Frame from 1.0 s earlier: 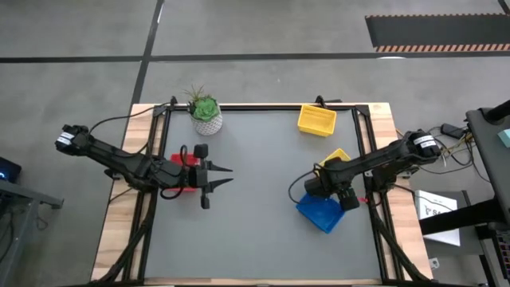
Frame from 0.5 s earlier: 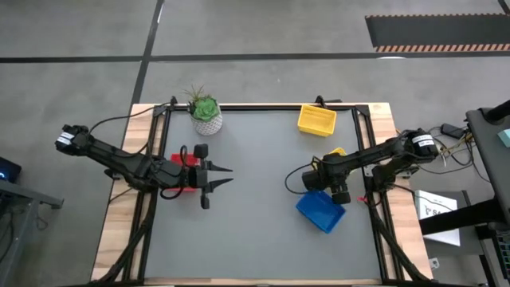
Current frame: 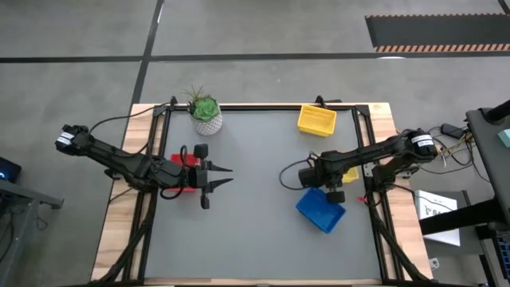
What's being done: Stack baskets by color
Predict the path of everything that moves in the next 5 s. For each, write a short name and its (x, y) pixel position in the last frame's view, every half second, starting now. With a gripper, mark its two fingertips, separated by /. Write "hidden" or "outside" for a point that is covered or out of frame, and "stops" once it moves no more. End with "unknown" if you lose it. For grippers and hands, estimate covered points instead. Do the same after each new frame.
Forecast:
yellow plastic basket: (339, 168) (323, 145) (320, 129) (318, 120) (317, 121) (315, 123) stops
robot's left gripper: (233, 171)/(233, 177) (233, 171)/(233, 177) (233, 171)/(233, 178) (231, 170)/(232, 176) (231, 169)/(231, 176) (231, 169)/(231, 176) (230, 170)/(230, 176) (221, 159)/(222, 165) (224, 168)/(225, 174) (218, 172)/(218, 178) (207, 169)/(207, 175)
robot's right gripper: (332, 181)/(332, 180) (314, 153)/(315, 153) (307, 134)/(307, 134) (310, 122)/(310, 122) (310, 122)/(310, 122) (308, 126)/(308, 124) (303, 120)/(303, 119) (265, 116)/(265, 116) (272, 151)/(272, 151) (291, 160)/(291, 160) (311, 162)/(311, 162)

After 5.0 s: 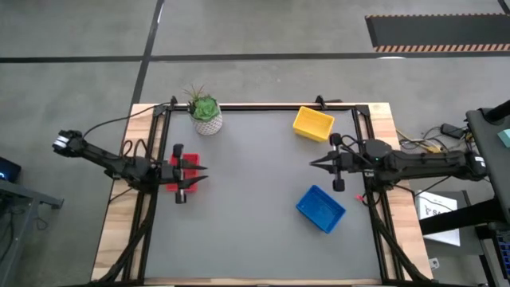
robot's right gripper: (311, 162)/(311, 162) (321, 159)/(321, 159) (327, 159)/(327, 159) (325, 164)/(325, 164) stops

